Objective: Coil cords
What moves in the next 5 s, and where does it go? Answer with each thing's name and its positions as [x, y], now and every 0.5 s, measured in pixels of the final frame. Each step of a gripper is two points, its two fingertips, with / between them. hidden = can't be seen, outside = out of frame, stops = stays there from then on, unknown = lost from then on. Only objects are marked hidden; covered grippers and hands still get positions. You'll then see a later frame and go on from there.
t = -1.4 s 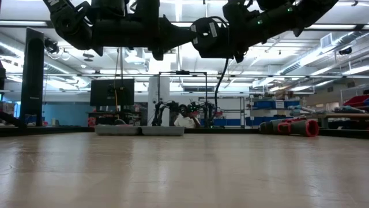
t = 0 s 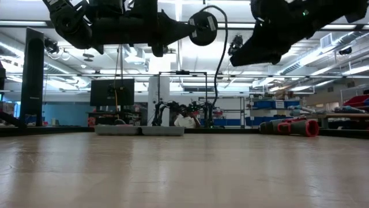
black spool with white labels: [203, 28] [202, 18] [202, 15] [202, 14] [203, 14] [204, 13] [204, 13] [203, 7] [203, 3] stops
black cord: [223, 52] [224, 37] [224, 34] [224, 34] [228, 35] [232, 35] [237, 36] [228, 37] [206, 34] [211, 32] [224, 31]
robot's left gripper: [194, 30]/[194, 30] [194, 17]/[194, 17] [193, 15]/[193, 15] [193, 15]/[193, 15] [194, 13]/[194, 13] [194, 11]/[194, 11] [194, 12]/[194, 12] [193, 4]/[192, 4] outside outside outside
robot's right gripper: [231, 60]/[232, 63] [220, 78]/[222, 81] [214, 72]/[216, 76] [210, 68]/[212, 71] [216, 76]/[216, 76] [231, 95]/[231, 95] [233, 74]/[233, 74] [228, 83]/[228, 83] [192, 84]/[192, 84] [181, 64]/[181, 65] [210, 104]/[211, 106]

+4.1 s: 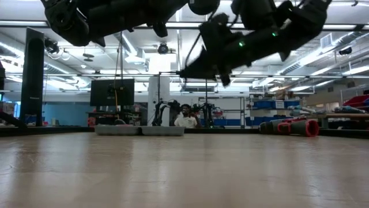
black cord: [201, 34] [213, 32] [222, 30] [210, 27] [195, 27] [202, 26] [205, 24] [208, 24] [206, 25] [196, 30] [192, 32]
robot's right gripper: [183, 76]/[183, 77] [181, 67]/[181, 67] [220, 106]/[221, 108] [267, 84]/[264, 88] [239, 14]/[234, 25] [211, 48]/[208, 56] [208, 42]/[206, 51] [202, 44]/[201, 51] [200, 50]/[200, 51] [185, 51]/[185, 51] [191, 74]/[191, 74]

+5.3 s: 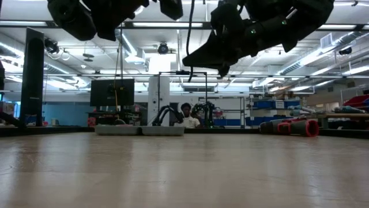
black spool with white labels: hidden [214, 2] [217, 23] [218, 37] [217, 41] [218, 48] [220, 56] [220, 48] [218, 36] [218, 28] [219, 35]
black cord: [190, 29] [196, 32] [207, 26] [221, 29] [226, 33] [230, 38] [234, 44] [233, 42] [230, 37] [229, 34] [233, 38]
robot's left gripper: outside outside [199, 20]/[199, 19] [198, 30]/[198, 30] [195, 36]/[195, 36] [201, 47]/[201, 47] [204, 52]/[204, 52] [207, 47]/[207, 46] [205, 15]/[205, 14] [208, 9]/[208, 9] [208, 17]/[208, 16]
robot's right gripper: [184, 64]/[184, 64] [186, 60]/[186, 60] [197, 55]/[197, 55] [197, 39]/[197, 39] [209, 31]/[209, 31] [220, 29]/[220, 30] [235, 44]/[235, 44] [237, 47]/[237, 47] [235, 44]/[234, 44] [228, 36]/[228, 37] [234, 46]/[234, 49]

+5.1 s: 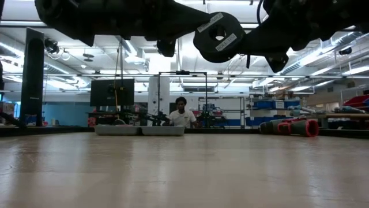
black spool with white labels: [220, 38] [222, 49] [221, 53] [221, 53] [222, 49] [222, 46] [221, 53] [220, 56] [219, 57] stops
black cord: [234, 39] [236, 44] [233, 46] [229, 48] [223, 51] [217, 57] [218, 66] [220, 69] stops
robot's left gripper: [209, 19]/[209, 19] [212, 31]/[212, 31] [211, 36]/[211, 36] [211, 38]/[211, 38] [214, 27]/[214, 27] [214, 24]/[214, 24] [211, 35]/[211, 35] [210, 38]/[210, 38] stops
robot's right gripper: [235, 48]/[235, 50] [241, 59]/[238, 64] [244, 56]/[239, 66] [238, 55]/[234, 66] [236, 62]/[234, 66] [235, 66]/[234, 69] [249, 71]/[248, 74] [258, 36]/[257, 41] [227, 31]/[226, 37] [196, 31]/[195, 41] [187, 29]/[186, 45]

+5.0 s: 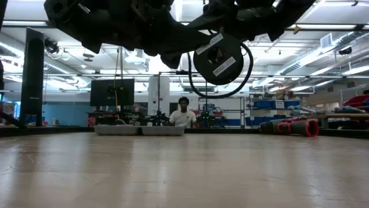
black spool with white labels: [219, 59] [219, 58] [220, 55] [220, 53] [221, 53] [221, 53] [220, 55] [220, 56] [221, 53] stops
black cord: [221, 70] [221, 70] [222, 68] [223, 66] [223, 66] [223, 65] [222, 67] [225, 64] [229, 52] [230, 50] [225, 34]
robot's right gripper: [187, 29]/[186, 45] [192, 45]/[192, 59] [189, 35]/[189, 49] [187, 35]/[187, 49] [185, 35]/[185, 49] [183, 35]/[184, 49] [180, 41]/[180, 52] [175, 42]/[175, 42] [185, 7]/[185, 7] [184, 4]/[184, 4] outside

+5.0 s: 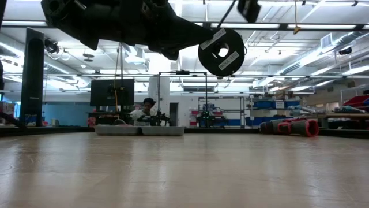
black spool with white labels: [221, 51] [217, 44] [216, 25] [215, 6] [214, 3] [215, 2] hidden hidden [219, 3] [216, 6] [212, 9]
black cord: [225, 34] [232, 24] [231, 15] [230, 6] [229, 4] [228, 4] hidden hidden [225, 5] [232, 9] [239, 13]
robot's left gripper: [212, 36]/[212, 36] [208, 29]/[208, 29] [209, 0]/[209, 0] outside outside outside outside outside outside outside outside
robot's right gripper: outside outside [244, 23]/[244, 23] [235, 7]/[235, 7] [226, 2]/[226, 5] outside/[229, 2] outside outside outside outside outside

